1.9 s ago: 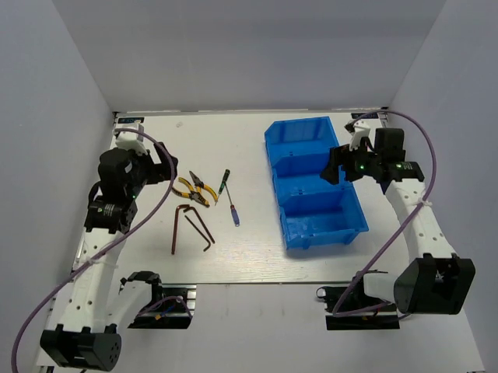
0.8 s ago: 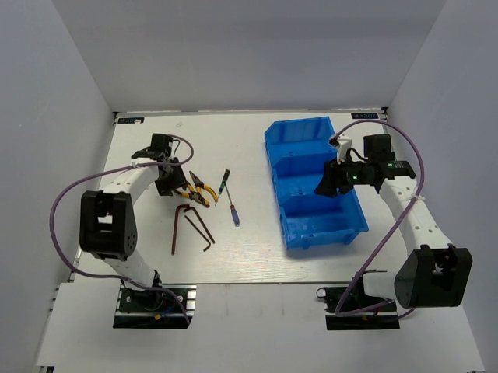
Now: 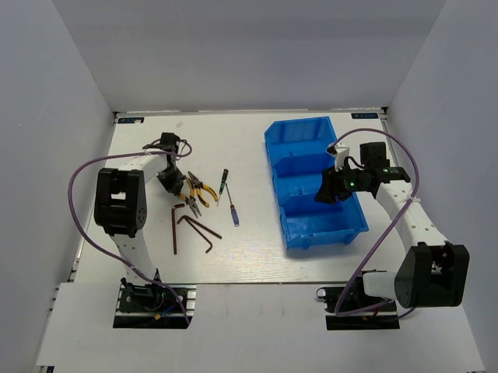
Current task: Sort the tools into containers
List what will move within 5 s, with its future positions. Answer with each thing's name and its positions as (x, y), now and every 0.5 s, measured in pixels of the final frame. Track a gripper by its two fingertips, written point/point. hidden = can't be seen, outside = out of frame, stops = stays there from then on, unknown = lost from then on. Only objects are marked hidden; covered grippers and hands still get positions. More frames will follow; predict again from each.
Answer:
yellow-handled combination pliers: (189, 198) (227, 141) (266, 123) (284, 131) hidden (286, 148) stops
green and black screwdriver: (223, 186) (223, 186) (223, 186) (223, 186) (223, 186) (223, 186) (225, 185) (232, 183) (236, 183) stops
robot's left gripper: (177, 192)/(177, 192) (199, 123)/(200, 122) (273, 121)/(274, 120) (273, 118)/(285, 112) (231, 141)/(231, 141) (173, 213)/(189, 203) (170, 225)/(185, 214) (173, 227)/(189, 217) (175, 228)/(190, 218) (174, 230)/(189, 220) (170, 239)/(187, 229)
robot's right gripper: (315, 198)/(324, 193) (321, 196)/(321, 196) (325, 193)/(325, 193) (317, 201)/(330, 193) (277, 161)/(277, 161) (215, 184)/(219, 178) (200, 191)/(206, 183) (205, 188)/(211, 179) (206, 192)/(211, 184) (207, 200)/(212, 192) (212, 196)/(212, 195)

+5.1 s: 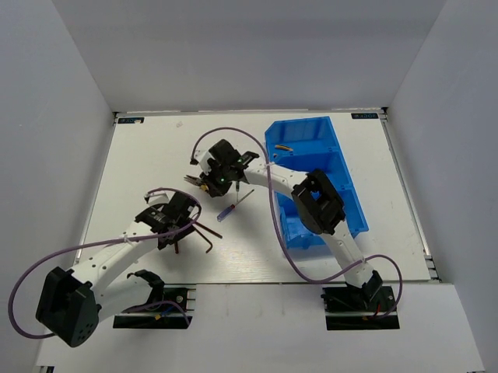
yellow-handled needle-nose pliers: (205, 183) (246, 117) (279, 122) (298, 134) (302, 146) stops
large brown hex key: (175, 226) (175, 226) (175, 226) (175, 226) (175, 226) (180, 221) (225, 170) (287, 152) (305, 181) (310, 184) (310, 184)
robot's left gripper: (166, 240)/(184, 230) (161, 236)/(180, 227) (164, 234)/(181, 227) (165, 235)/(182, 228) (167, 234)/(180, 229) (175, 230)/(175, 230) (227, 173)/(227, 173) (286, 156)/(286, 156) (300, 161)/(307, 167) (228, 165)/(229, 165) (173, 224)/(189, 215)
robot's right gripper: (212, 193)/(213, 192) (249, 130)/(250, 129) (308, 148)/(308, 147) (312, 144)/(312, 142) (312, 150)/(316, 135) (317, 154)/(325, 140) (316, 168)/(316, 168) (327, 177)/(327, 177) (317, 189)/(327, 175) (275, 201)/(276, 198) (217, 232)/(219, 223)

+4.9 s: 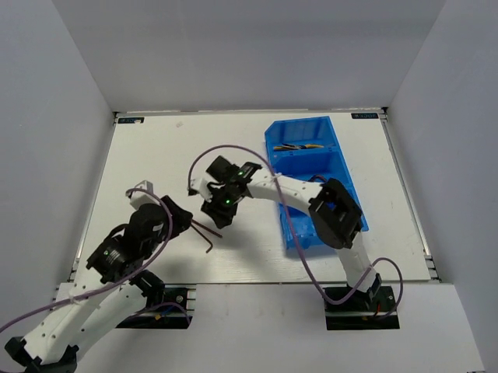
medium brown hex key: (199, 226) (199, 226) (203, 218) (214, 205) (248, 158) (290, 172) (301, 185) stops
small brown hex key: (201, 235) (201, 235) (201, 236) (204, 237) (205, 238) (205, 238) (207, 236) (214, 224) (289, 163) (300, 180) (300, 182)
robot's left gripper: (177, 221)/(191, 213) (166, 232)/(183, 222) (167, 233)/(183, 225) (190, 240)/(198, 236) (196, 245)/(206, 240) (202, 239)/(213, 233) (204, 235)/(208, 233) (212, 226)/(212, 226) (290, 164)/(290, 164) (291, 159)/(302, 167) (198, 201)/(218, 195)
robot's right gripper: (219, 226)/(221, 217) (209, 231)/(212, 221) (204, 222)/(204, 222) (218, 215)/(218, 215) (255, 159)/(255, 159) (311, 164)/(311, 163) (313, 178)/(316, 165) (320, 175)/(327, 163) (328, 183)/(328, 183) (326, 190)/(328, 187) (268, 196)/(267, 179)

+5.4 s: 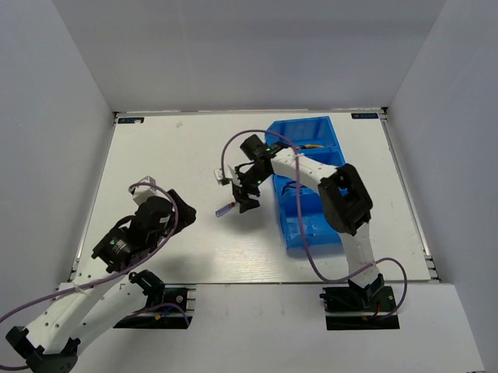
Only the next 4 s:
blue-handled screwdriver: (235, 204) (236, 203) (245, 189) (297, 209) (316, 215) (311, 213) stops
green and black screwdriver: (237, 183) hidden (237, 183) (237, 183) (237, 183) (236, 183) (256, 193) (295, 208) (310, 212)
robot's left gripper: (175, 221)/(194, 210) (172, 227)/(192, 216) (180, 219)/(201, 208) (207, 195)/(229, 190) (227, 167)/(248, 167) (231, 172)/(240, 173) (242, 183)/(245, 184) (310, 202)/(311, 203) (316, 192)/(328, 205)
robot's right gripper: (240, 211)/(234, 195) (225, 210)/(223, 205) (230, 198)/(229, 194) (295, 222)/(294, 218) (309, 222)/(309, 205) (321, 200)/(324, 191) (326, 195)/(330, 186) (340, 179)/(340, 179) (335, 189)/(352, 178)

